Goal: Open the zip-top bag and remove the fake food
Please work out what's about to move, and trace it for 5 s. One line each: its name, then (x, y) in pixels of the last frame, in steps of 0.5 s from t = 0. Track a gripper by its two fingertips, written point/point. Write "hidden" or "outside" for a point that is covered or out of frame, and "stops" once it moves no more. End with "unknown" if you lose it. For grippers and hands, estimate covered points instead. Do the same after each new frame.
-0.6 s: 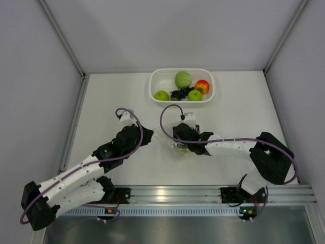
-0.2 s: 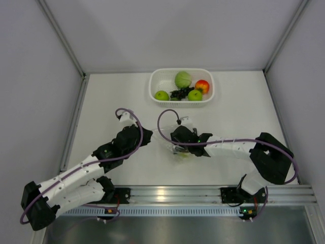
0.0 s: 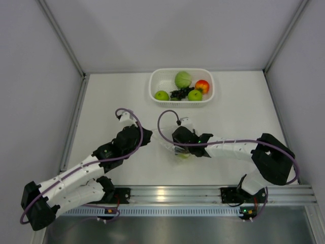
clear zip-top bag: (175, 143) (172, 141) (170, 139) (166, 138) (156, 132) (143, 129) (132, 131) (127, 132) stops
green fake pear: (184, 152) (174, 147) (166, 142) (165, 136) (178, 110) (181, 91) (166, 86) (161, 83) (164, 82) (167, 82) (167, 82)
robot's left gripper: (150, 132)/(150, 132) (149, 130)/(149, 130) (148, 126)/(148, 126) (146, 126)/(146, 126) (130, 126)/(130, 126) (111, 119)/(111, 119) (111, 109)/(111, 109) (116, 112)/(116, 112) (130, 118)/(130, 119) (127, 117)/(131, 117) (109, 119)/(129, 119)
robot's right gripper: (177, 148)/(187, 146) (171, 139)/(181, 136) (158, 141)/(167, 135) (157, 133)/(167, 126) (173, 106)/(185, 102) (181, 84)/(192, 83) (164, 81)/(179, 78) (177, 71)/(196, 67) (202, 111)/(222, 110) (212, 118)/(232, 116) (216, 123)/(236, 121)

